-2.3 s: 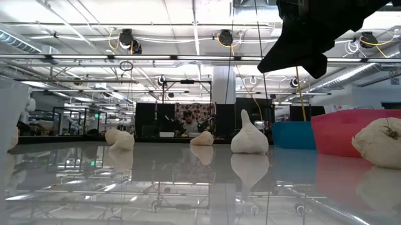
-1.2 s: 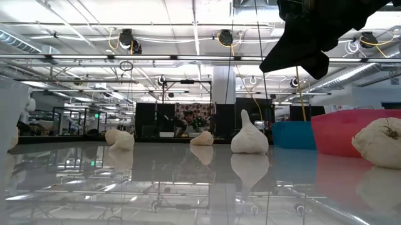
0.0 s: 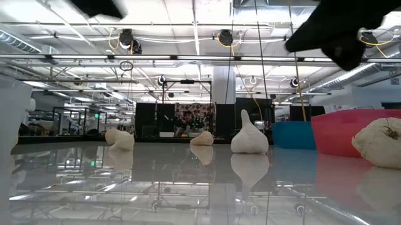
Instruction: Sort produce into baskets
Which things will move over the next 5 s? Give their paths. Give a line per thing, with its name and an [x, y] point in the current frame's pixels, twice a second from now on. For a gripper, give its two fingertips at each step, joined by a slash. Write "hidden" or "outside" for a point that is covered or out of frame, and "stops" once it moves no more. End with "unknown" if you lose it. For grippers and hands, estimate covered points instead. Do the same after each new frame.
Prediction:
robot's left gripper: [123, 24]/outside [274, 2]/outside [320, 104]/[345, 96] [300, 86]/[316, 74] [162, 11]/outside [108, 14]/outside [108, 24]/[98, 5] [110, 21]/[100, 0] stops
robot's right gripper: [285, 50]/[285, 50] [334, 18]/[334, 18] [342, 14]/[342, 14] outside outside outside outside outside outside outside outside

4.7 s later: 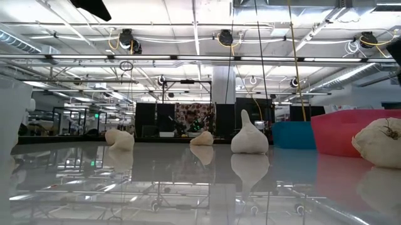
white garlic bulb with long stem: [249, 136] [249, 136] [249, 136] [249, 136] [249, 136] [249, 136] [249, 136] [249, 136] [249, 136] [249, 136] [247, 128]
robot's left gripper: [110, 20]/outside [110, 20]/outside [110, 21]/[99, 1] [114, 20]/[105, 3] [116, 17]/outside [122, 5]/outside [124, 38]/[122, 30] [128, 42]/[121, 27] [128, 40]/[116, 23] stops
robot's right gripper: outside [332, 31]/[305, 68] outside outside outside [204, 75]/[197, 81] [230, 75]/[222, 81] [247, 74]/[248, 85] [231, 84]/[234, 98] [230, 116]/[233, 126] [232, 125]/[234, 127]

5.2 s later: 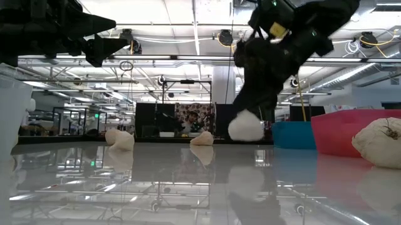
white garlic bulb with long stem: [246, 124] [271, 100] [306, 111] hidden hidden hidden hidden hidden hidden hidden hidden
small garlic bulb: [123, 141] [123, 141] [123, 141] [123, 141] [123, 141] [123, 141] [123, 141] [128, 142] [138, 136] [192, 111] [264, 102]
robot's left gripper: [128, 41]/[116, 24] [128, 41]/[116, 24] [128, 41]/[116, 24] [128, 41]/[116, 24] [128, 41]/[116, 24] [128, 43]/[116, 26] [128, 44]/[116, 26] [128, 44]/[116, 27] [128, 44]/[116, 27] [128, 44]/[116, 27] [128, 50]/[116, 33]
robot's right gripper: [229, 115]/[229, 115] [253, 91]/[253, 91] [293, 112]/[294, 110] [279, 102]/[284, 99] [194, 69]/[200, 75] [127, 96]/[135, 100] [98, 135]/[117, 132] [111, 149]/[130, 145] [121, 151]/[133, 148] [185, 113]/[187, 111] [266, 107]/[266, 104]

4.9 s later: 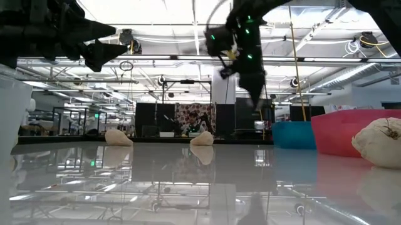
small garlic bulb: [257, 103] [290, 103] [308, 114] hidden hidden hidden hidden hidden hidden hidden hidden
garlic bulb with brown roots: [382, 143] [382, 143] [382, 143] [382, 143] [382, 143] [388, 146] [397, 151] [398, 153] [396, 145] [359, 123] [300, 94]
robot's right gripper: [252, 108]/[252, 106] [291, 106]/[293, 103] [310, 109]/[314, 103] [283, 85]/[296, 86] [319, 82]/[336, 83] [361, 120]/[390, 118] [389, 142]/outside outside outside [336, 109]/[343, 111] [283, 93]/[291, 90]

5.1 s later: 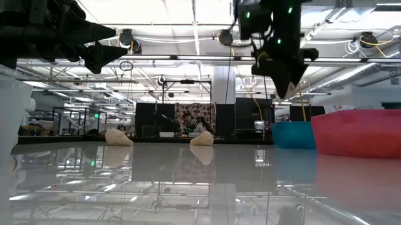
garlic bulb with brown roots: [288, 88] [314, 113] hidden hidden hidden hidden hidden hidden hidden hidden hidden
tapered beige garlic bulb: [202, 139] [202, 139] [202, 139] [202, 139] [202, 139] [202, 139] [201, 139] [221, 119] [268, 102] hidden hidden
robot's left gripper: [128, 50]/[116, 33] [128, 50]/[116, 34] [128, 50]/[116, 34] [128, 50]/[116, 34] [128, 51]/[116, 34] [128, 57]/[118, 43] [128, 58]/[118, 44] [128, 58]/[118, 44] [128, 58]/[118, 44] [129, 56]/[118, 41] [129, 54]/[118, 38]
robot's right gripper: [283, 97]/[290, 93] [308, 116]/[317, 108] [308, 116]/[320, 105] [232, 98]/[247, 100] [192, 118]/[208, 121] [196, 135]/[211, 136] [197, 141]/[208, 142] [211, 127]/[217, 125] [269, 99]/[272, 95] [316, 110]/[322, 105] [314, 112]/[327, 105]

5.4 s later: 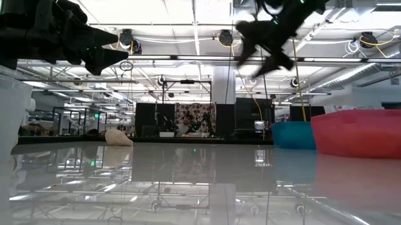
cream garlic bulb: [6, 137] [6, 137] [6, 137] [6, 137] [6, 138] [5, 139] [57, 132] [145, 97] [207, 98] [262, 109] [306, 119]
white plastic basket: [11, 119] [11, 119] [8, 115] [4, 109] stops
robot's left gripper: [129, 54]/[118, 39] [129, 55]/[120, 41] [122, 75]/[128, 69] [121, 77]/[128, 72] [122, 77]/[128, 72] [122, 77]/[128, 72] [121, 77]/[127, 73] [121, 78]/[127, 75] [121, 79]/[127, 75] [121, 79]/[127, 75] [123, 76]/[128, 71]
robot's right gripper: [241, 76]/[256, 83] [141, 53]/[155, 72] [26, 101]/[58, 108] outside/[32, 118] outside/[22, 134] outside/[23, 135] [44, 126]/[55, 127] [137, 89]/[139, 92] [231, 95]/[231, 95] [284, 101]/[287, 100] [300, 106]/[308, 105]

